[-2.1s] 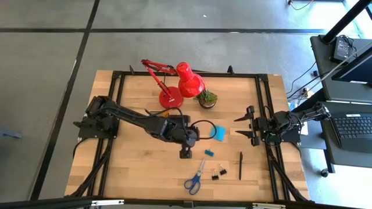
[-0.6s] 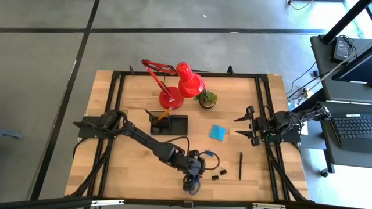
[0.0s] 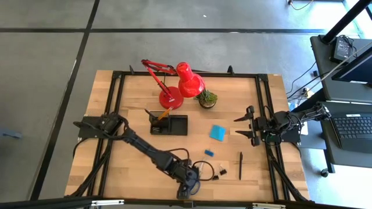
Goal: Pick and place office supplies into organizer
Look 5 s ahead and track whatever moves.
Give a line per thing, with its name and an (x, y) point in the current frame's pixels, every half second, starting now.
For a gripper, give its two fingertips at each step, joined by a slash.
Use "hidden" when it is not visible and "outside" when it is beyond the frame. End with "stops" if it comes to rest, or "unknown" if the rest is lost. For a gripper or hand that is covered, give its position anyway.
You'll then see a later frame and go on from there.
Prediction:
blue-handled scissors: (195, 179) (195, 179) (195, 180) (194, 180) (193, 179) (192, 178) (191, 177) (190, 175) stops
robot's left gripper: (193, 185)/(193, 186) (190, 184)/(190, 184) (187, 184)/(187, 184) (182, 175)/(182, 175) (183, 167)/(183, 167) (186, 166)/(186, 168) (183, 158)/(183, 160) (191, 153)/(187, 155) (193, 161)/(188, 162) stops

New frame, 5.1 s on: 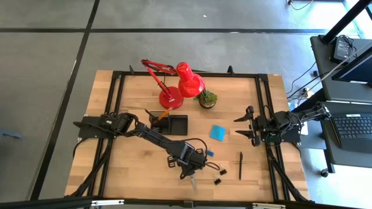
blue-handled scissors: (190, 172) hidden hidden (196, 156) hidden hidden hidden hidden hidden hidden (159, 105)
robot's left gripper: (190, 161)/(186, 163) (187, 159)/(183, 162) (184, 157)/(182, 161) (183, 156)/(182, 160) (183, 155)/(182, 158) (178, 151)/(178, 154) (164, 146)/(164, 149) (167, 139)/(166, 142) (170, 121)/(168, 123) (168, 107)/(165, 109) (158, 100)/(155, 100)

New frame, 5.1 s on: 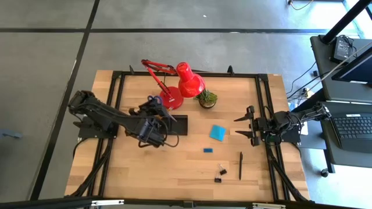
blue-handled scissors: (159, 105) (151, 103) (148, 103) (150, 106) (152, 108) (153, 109) (153, 109) (155, 110) (153, 113) stops
robot's left gripper: (156, 99)/(153, 99) (148, 96)/(145, 96) (145, 94)/(142, 94) (150, 98)/(147, 98) (151, 101)/(148, 101) (152, 102)/(148, 101) (152, 102)/(148, 102) (154, 104)/(150, 104) (155, 104)/(152, 105) (156, 111)/(155, 114) (157, 125)/(159, 129)

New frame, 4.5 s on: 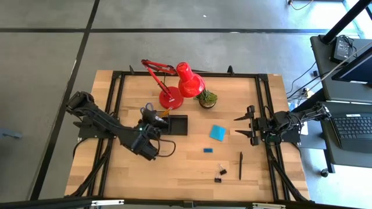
robot's left gripper: (156, 111)/(155, 114) (157, 125)/(159, 129) (171, 144)/(173, 148) (173, 135)/(175, 140) (174, 129)/(176, 133) (174, 127)/(177, 131) (176, 133)/(177, 138) (177, 132)/(178, 136) (194, 136)/(193, 141) (209, 136)/(209, 141) (216, 132)/(216, 136)
robot's right gripper: (235, 131)/(234, 121) (235, 131)/(234, 121) (235, 131)/(234, 121) (235, 131)/(234, 121) (235, 131)/(234, 121) (235, 130)/(234, 121) (233, 131)/(232, 123) (223, 133)/(224, 124) (220, 147)/(220, 138) stops

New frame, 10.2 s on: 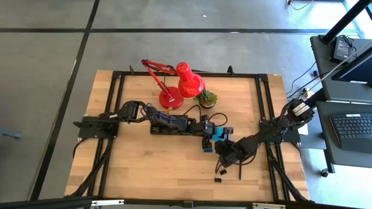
robot's right gripper: (218, 146)/(218, 138) (219, 143)/(219, 135) (224, 143)/(223, 135) (224, 142)/(223, 134) (221, 141)/(222, 134) (219, 141)/(220, 133) (219, 141)/(221, 133) (219, 142)/(221, 134) (220, 142)/(221, 134) (219, 141)/(220, 133) (215, 142)/(217, 135)

